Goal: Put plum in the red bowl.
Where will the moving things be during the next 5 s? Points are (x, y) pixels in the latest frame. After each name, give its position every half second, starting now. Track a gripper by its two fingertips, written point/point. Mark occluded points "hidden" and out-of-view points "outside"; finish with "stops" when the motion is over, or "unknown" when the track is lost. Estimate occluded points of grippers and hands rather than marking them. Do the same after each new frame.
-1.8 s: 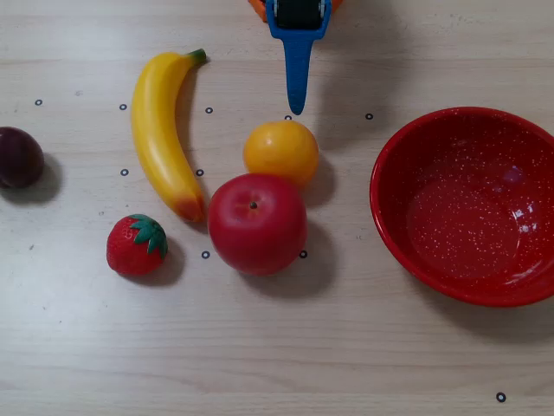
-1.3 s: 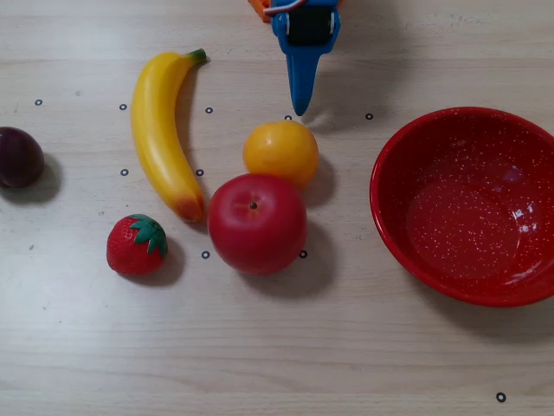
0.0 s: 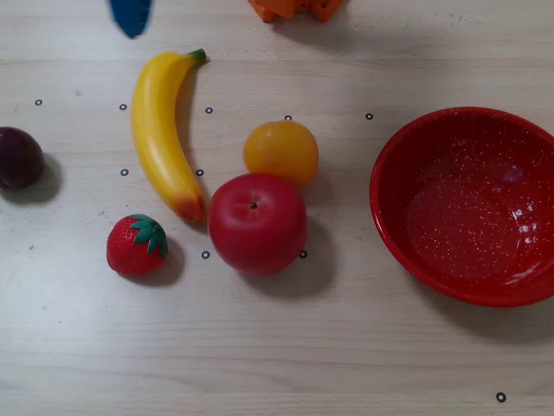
blue robot gripper: (132, 36)/(138, 31) (39, 94)/(68, 49) (3, 146)/(21, 70) (0, 172)/(11, 88) (0, 183)/(22, 104) (0, 200)/(34, 128) (0, 212)/(35, 141) (0, 212)/(31, 141) (0, 208)/(30, 140) (0, 203)/(30, 140) (0, 197)/(30, 139)

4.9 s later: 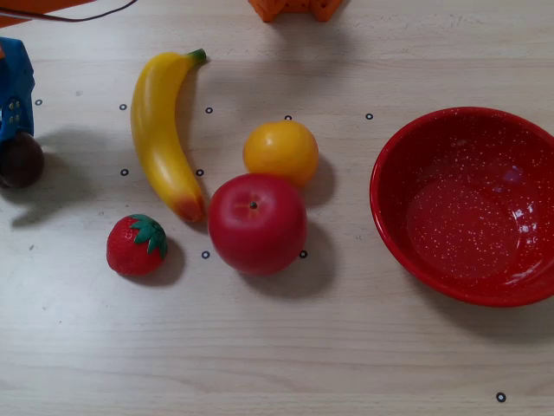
dark purple plum: (14, 158) (17, 154) (16, 140) (23, 80) (220, 29) (433, 34) (465, 148) (468, 194) (502, 188) stops
blue robot gripper: (0, 198)/(30, 140) (0, 191)/(28, 136) (0, 181)/(26, 123) (8, 122)/(38, 66) (207, 63)/(222, 21) (462, 62)/(410, 26) (511, 189)/(433, 140) (508, 231)/(432, 178) (473, 173)/(433, 138) (373, 78)/(377, 69) (300, 77)/(301, 71)

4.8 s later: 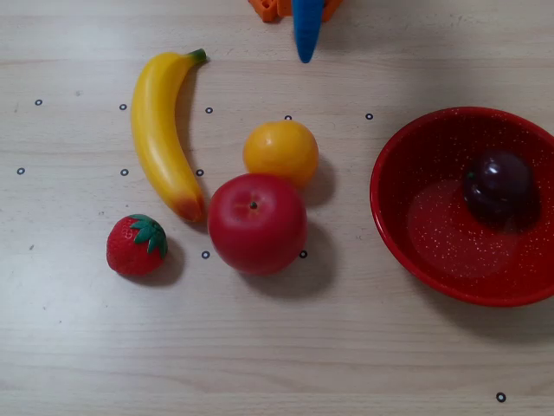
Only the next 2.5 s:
blue robot gripper: (306, 61)/(306, 55) (292, 102)/(292, 95) (288, 115)/(288, 108) stops

